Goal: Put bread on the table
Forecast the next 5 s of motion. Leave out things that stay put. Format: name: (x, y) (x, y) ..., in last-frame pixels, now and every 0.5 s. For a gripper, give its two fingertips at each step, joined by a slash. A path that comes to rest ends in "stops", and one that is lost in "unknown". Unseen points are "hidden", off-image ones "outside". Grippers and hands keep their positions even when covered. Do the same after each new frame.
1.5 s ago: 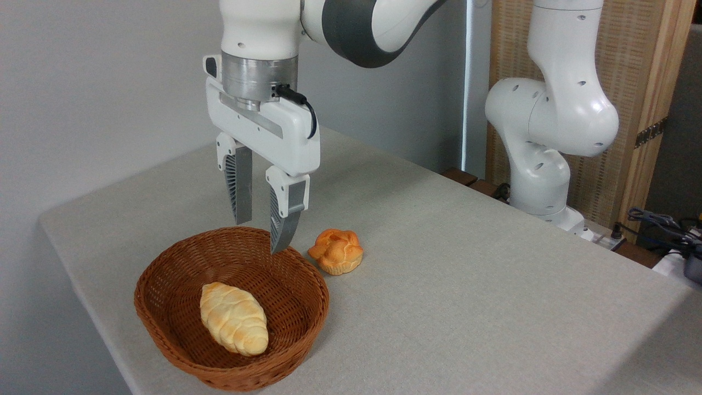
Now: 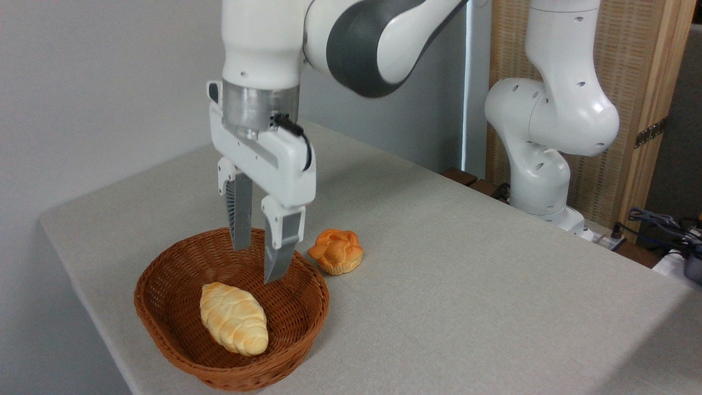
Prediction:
pale croissant bread: (234, 318) (234, 318) (234, 320) (235, 324) (235, 323) (237, 315) (248, 294) (247, 269) (283, 244) (311, 229) (327, 228)
robot gripper: (269, 283)/(239, 250) (251, 319)/(255, 280) (235, 340)/(255, 302) (234, 349)/(257, 310) (235, 347)/(255, 312) (245, 328)/(253, 314) (259, 305)/(264, 292) (261, 280)/(261, 268) (297, 252)/(295, 241) (320, 235)/(319, 221) (324, 232)/(327, 210)

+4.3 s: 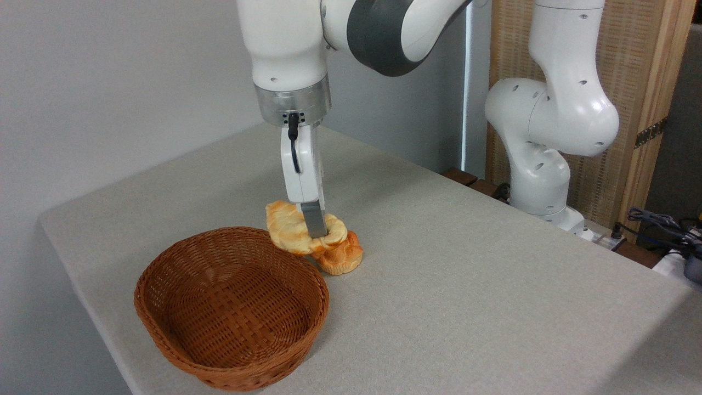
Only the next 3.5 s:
pale croissant bread: (304, 229) (321, 229) (337, 228) (354, 227) stops
robot gripper: (318, 236)/(316, 225) (322, 233)/(324, 214) (327, 231)/(332, 203) (331, 228)/(340, 192) (335, 233)/(329, 196) (321, 236)/(291, 201) (301, 238)/(269, 208) (298, 241)/(268, 213)

